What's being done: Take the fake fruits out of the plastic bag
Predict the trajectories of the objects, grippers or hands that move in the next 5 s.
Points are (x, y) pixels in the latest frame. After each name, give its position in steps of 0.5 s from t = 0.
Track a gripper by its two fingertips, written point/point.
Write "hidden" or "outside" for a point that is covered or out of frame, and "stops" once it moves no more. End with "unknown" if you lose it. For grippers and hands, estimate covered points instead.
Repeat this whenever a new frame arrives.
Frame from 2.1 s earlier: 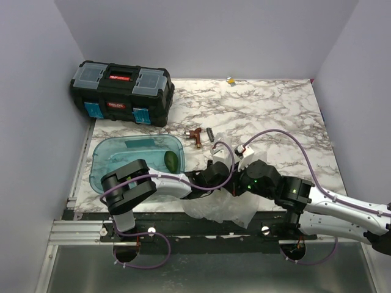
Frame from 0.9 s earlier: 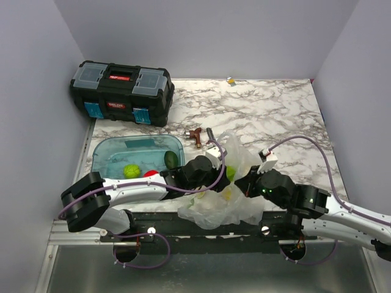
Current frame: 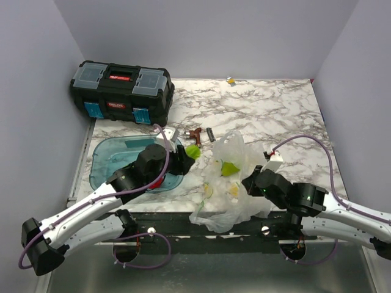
translucent plastic bag: (230, 183) (230, 183) (230, 183) (229, 185) (228, 185) (227, 184) (229, 183) (231, 181) (222, 181) (226, 181) (228, 182)
green star fruit: (191, 152) (169, 157) (155, 161) (157, 161) stops
yellow-green pear: (230, 168) (230, 168) (229, 168) (227, 169) (225, 169) (225, 169) (231, 167) (238, 165) hidden (237, 161) (237, 161)
robot's left gripper: (184, 157)/(193, 159) (149, 160)/(158, 157) (152, 164)/(161, 160) (151, 158)/(166, 151) (186, 167)/(196, 170) (212, 181)/(220, 185) (225, 173)/(233, 176) (224, 163)/(238, 168) (215, 166)/(229, 170) (220, 168)/(234, 171) (223, 170)/(228, 171)
robot's right gripper: (243, 181)/(243, 181) (243, 181)/(243, 181) (243, 181)/(243, 181) (236, 185)/(236, 185) (233, 184)/(233, 184) (233, 183)/(233, 183) (236, 184)/(236, 184) (236, 185)/(236, 185) (207, 182)/(207, 182) (217, 186)/(217, 186) (221, 188)/(221, 188)

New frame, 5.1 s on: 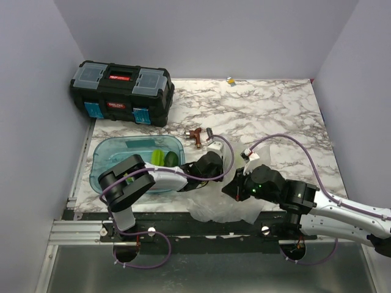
translucent plastic bag: (229, 182) (229, 183) (229, 184) (229, 185) (229, 185) (229, 186) (237, 179) (237, 179) (236, 178) (237, 168) (267, 141)
yellow-green pear: (237, 161) hidden hidden hidden hidden (225, 167) (215, 168) hidden (142, 161) stops
robot's left gripper: (223, 171)/(227, 172) (220, 172)/(225, 174) (218, 171)/(233, 174) (230, 162)/(243, 161) (219, 165)/(232, 167) (221, 170)/(232, 175) (209, 166)/(217, 171) (151, 155)/(165, 153) (137, 163)/(149, 156) (136, 159)/(152, 148) (137, 151)/(156, 144)
robot's right gripper: (223, 189)/(223, 189) (229, 190)/(229, 190) (218, 194)/(218, 194) (219, 195)/(219, 195) (226, 196)/(226, 196) (233, 194)/(233, 194) (235, 184)/(235, 184) (235, 186)/(235, 186) (235, 185)/(235, 185) (232, 177)/(232, 177) (270, 141)/(270, 141)

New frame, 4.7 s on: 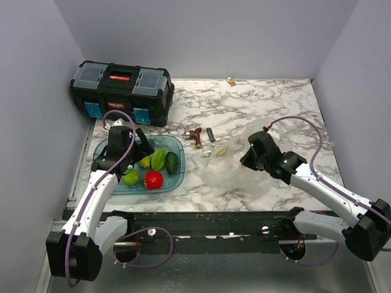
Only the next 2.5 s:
translucent plastic bag: (237, 161) (278, 144) (294, 149) stops
robot's left gripper: (134, 157)/(152, 147) (149, 155)/(168, 153) (153, 149)/(173, 151) (124, 143)/(144, 148) (112, 142)/(132, 149) (84, 144)/(106, 152)
robot's right gripper: (242, 160)/(242, 160) (286, 143)/(286, 143) (283, 134)/(302, 146) (299, 132)/(321, 142) (311, 131)/(335, 139) (323, 130)/(347, 140)

